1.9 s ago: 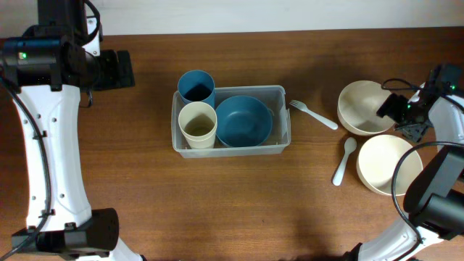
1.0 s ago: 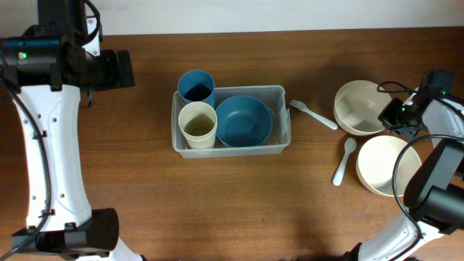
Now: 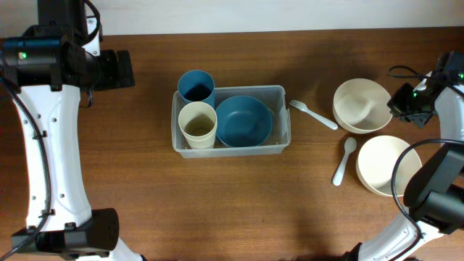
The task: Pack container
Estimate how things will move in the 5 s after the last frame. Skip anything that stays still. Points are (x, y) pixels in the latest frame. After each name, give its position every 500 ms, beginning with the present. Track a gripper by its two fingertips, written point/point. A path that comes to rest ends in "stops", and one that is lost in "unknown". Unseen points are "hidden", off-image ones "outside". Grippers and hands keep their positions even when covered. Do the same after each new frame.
cream bowl: (362, 106) (362, 106) (363, 106) (364, 98) (365, 85) (341, 70) (265, 94) (259, 101) (253, 108) (247, 115) (244, 120)
robot's right gripper: (392, 110)/(394, 112) (389, 110)/(398, 117) (377, 124)/(382, 128) (375, 125)/(375, 125) (378, 104)/(378, 104) (347, 85)/(347, 85) (283, 99)/(284, 99) (278, 103)/(279, 103) (274, 109)/(274, 109) (266, 114)/(269, 114) (259, 115)/(272, 114)

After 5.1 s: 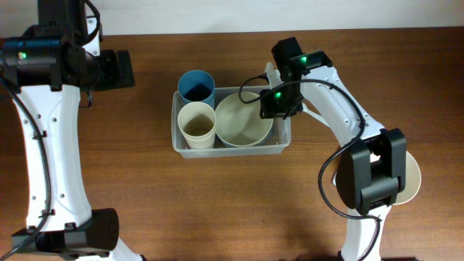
robot's right gripper: (261, 117)/(271, 116) (268, 107)/(270, 107) (272, 109)/(272, 109) (272, 115)/(272, 115) (272, 118)/(272, 118) (272, 117)/(272, 117) (272, 122)/(272, 122) (287, 91)/(295, 91) (339, 81)/(364, 85) (396, 128)/(424, 143) (391, 176)/(408, 197)

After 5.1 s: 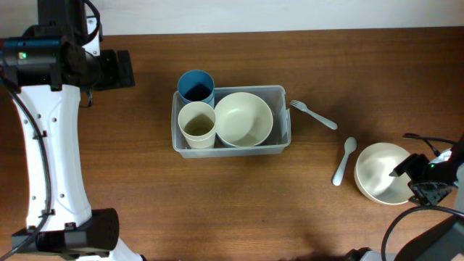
cream bowl: (387, 173) (387, 173) (387, 173) (386, 172) (384, 171) (383, 169) (381, 161) (385, 138) (363, 122) (321, 118) (279, 114)
robot's right gripper: (392, 175)/(409, 197) (395, 172)/(415, 196) (407, 172)/(428, 197) (398, 178)/(414, 199) (397, 184)/(406, 195) (392, 191)/(395, 195) (391, 190)/(391, 190) (400, 166)/(400, 166) (362, 120)/(362, 120) (297, 109)/(297, 109) (287, 114)/(287, 114)

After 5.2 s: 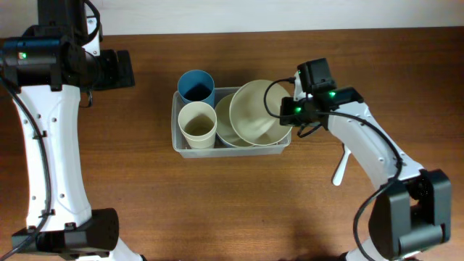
cream bowl: (262, 112) (251, 111) (246, 114) (245, 117) stops
robot's right gripper: (283, 116)/(283, 116) (273, 110)/(273, 110) (261, 118)/(262, 118) (252, 118)/(270, 117) (265, 103)/(267, 103) (268, 110)/(268, 110) (269, 114)/(269, 114) (270, 115)/(271, 115) (306, 96)/(329, 98) (321, 93)/(347, 92) (309, 106)/(334, 97)

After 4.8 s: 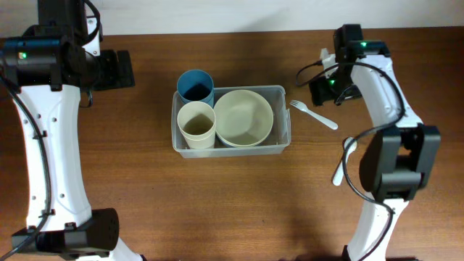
robot's right gripper: (313, 103)/(339, 98) (301, 108)/(324, 97) (291, 111)/(310, 97) (294, 112)/(308, 101) (303, 109)/(313, 103) (306, 106)/(312, 105) (308, 105)/(310, 105) (309, 105)/(309, 105) (309, 105)/(309, 105) (311, 103)/(311, 103) (302, 98)/(318, 95)

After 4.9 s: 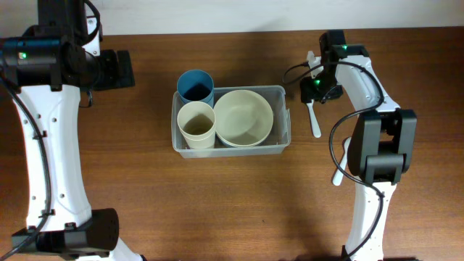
white plastic fork: (312, 115) (312, 115) (313, 115) (314, 115) (315, 115) (317, 101) (289, 101) (277, 102) (278, 104) (274, 116) (271, 124)
robot's right gripper: (302, 99)/(318, 97) (303, 96)/(317, 93) (302, 100)/(314, 98) (305, 100)/(311, 99) (307, 99)/(313, 98) (307, 85)/(313, 85) (279, 83)/(282, 83) (266, 88)/(268, 87) (269, 84)/(272, 84) (266, 84)/(275, 83) (268, 85)/(278, 85)

